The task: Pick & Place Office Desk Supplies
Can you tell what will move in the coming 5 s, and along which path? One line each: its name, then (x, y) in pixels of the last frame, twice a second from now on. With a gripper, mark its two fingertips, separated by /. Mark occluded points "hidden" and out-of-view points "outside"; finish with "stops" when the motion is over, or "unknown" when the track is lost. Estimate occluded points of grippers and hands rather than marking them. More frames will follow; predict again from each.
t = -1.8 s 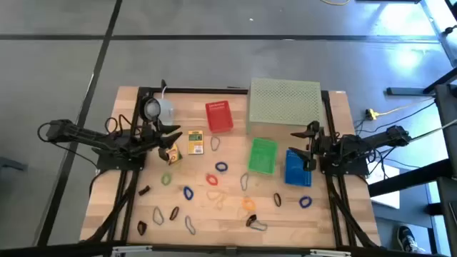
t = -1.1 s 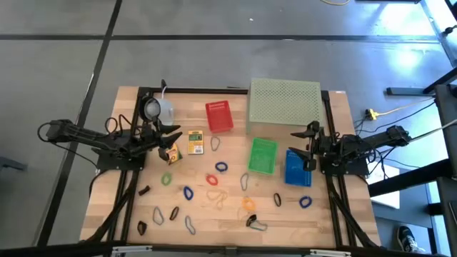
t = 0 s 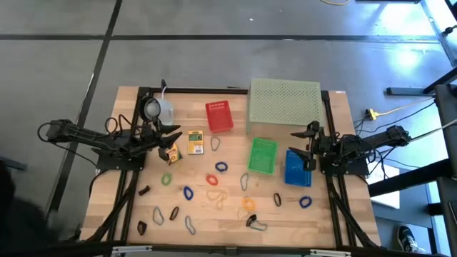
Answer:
blue hair tie: (306, 202) (306, 202) (306, 202) (306, 202) (306, 202) (306, 202) hidden hidden hidden hidden (290, 186)
robot's right gripper: (289, 148)/(291, 134) (290, 146)/(292, 133) (301, 145)/(301, 131) (288, 147)/(290, 136) (296, 181)/(300, 174) (307, 196)/(317, 190) (310, 200)/(317, 191) (307, 202)/(312, 192) (308, 202)/(312, 193) (316, 199)/(316, 198) (302, 193)/(303, 192)

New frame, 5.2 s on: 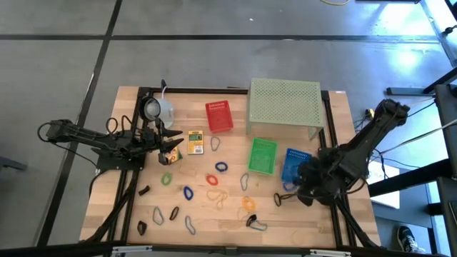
blue hair tie: (290, 186) (280, 157) (275, 166) (283, 165) (292, 165) (295, 165) stops
robot's right gripper: (292, 181)/(292, 180) (285, 156)/(286, 155) (280, 166)/(280, 165) (301, 164)/(302, 164) (302, 165)/(304, 164) (301, 166)/(304, 164) (298, 171)/(304, 167) (299, 204)/(302, 200) (296, 217)/(297, 211) (296, 218)/(297, 212) (307, 228)/(306, 222)

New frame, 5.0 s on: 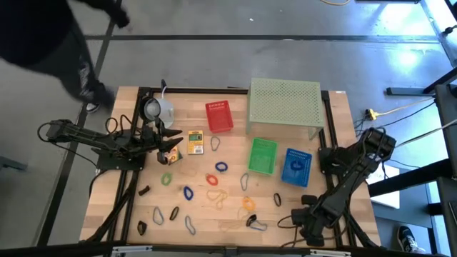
thin tan rubber band: (300, 237) (300, 237) (300, 237) (300, 237) (300, 237) (300, 237) (285, 204) (270, 171) (262, 150) (261, 148) (257, 153)
robot's right gripper: (307, 228)/(306, 222) (305, 231)/(304, 227) (302, 224)/(302, 220) (304, 227)/(303, 218) (303, 223)/(302, 219) (302, 222)/(302, 222) (279, 201)/(279, 201) (271, 162)/(271, 162) (271, 144)/(271, 144) (267, 148)/(267, 148) (263, 150)/(263, 150)

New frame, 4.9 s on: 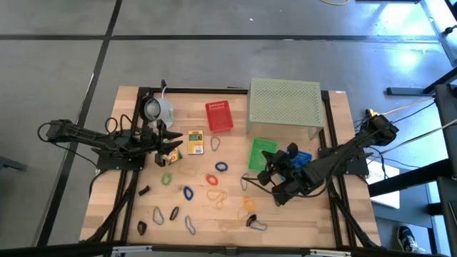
black hair tie: (277, 200) (277, 200) (277, 200) (277, 200) hidden hidden hidden hidden hidden (240, 173) (233, 166)
robot's right gripper: (262, 151)/(263, 151) (264, 151)/(264, 151) (263, 154)/(263, 154) (261, 158)/(266, 154) (268, 180)/(272, 175) (278, 201)/(282, 197) (272, 203)/(276, 199) (275, 203)/(278, 200) (274, 200)/(275, 200) (241, 178)/(241, 178) (226, 162)/(226, 162)

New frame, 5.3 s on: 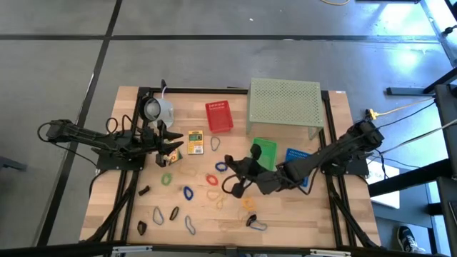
black hair tie: (228, 160) (239, 167) (253, 159) hidden hidden hidden hidden hidden hidden hidden (258, 163)
robot's right gripper: (226, 163)/(226, 163) (236, 168)/(236, 168) (255, 160)/(256, 159) (257, 163)/(257, 162) (258, 165)/(258, 165) (258, 164)/(258, 163) (256, 164)/(259, 161) (258, 165)/(263, 160) (243, 176)/(246, 170) (245, 191)/(243, 184) (245, 192)/(243, 186)

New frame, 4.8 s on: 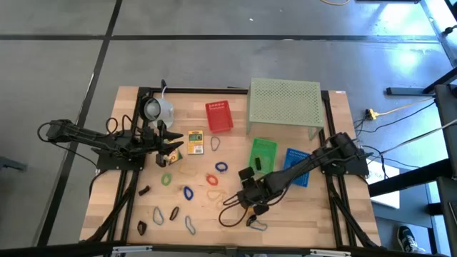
gray hair tie: hidden (244, 181) (244, 181) (234, 173) (223, 164) (231, 158) (244, 153) hidden hidden hidden hidden
robot's right gripper: (246, 194)/(244, 188) (245, 191)/(244, 185) (246, 192)/(246, 190) (240, 192)/(240, 192) (221, 169)/(221, 168) (215, 171)/(215, 171) (234, 159)/(234, 159) (257, 157)/(257, 157) (262, 161)/(262, 161) (260, 163)/(263, 159) (251, 172)/(256, 165)

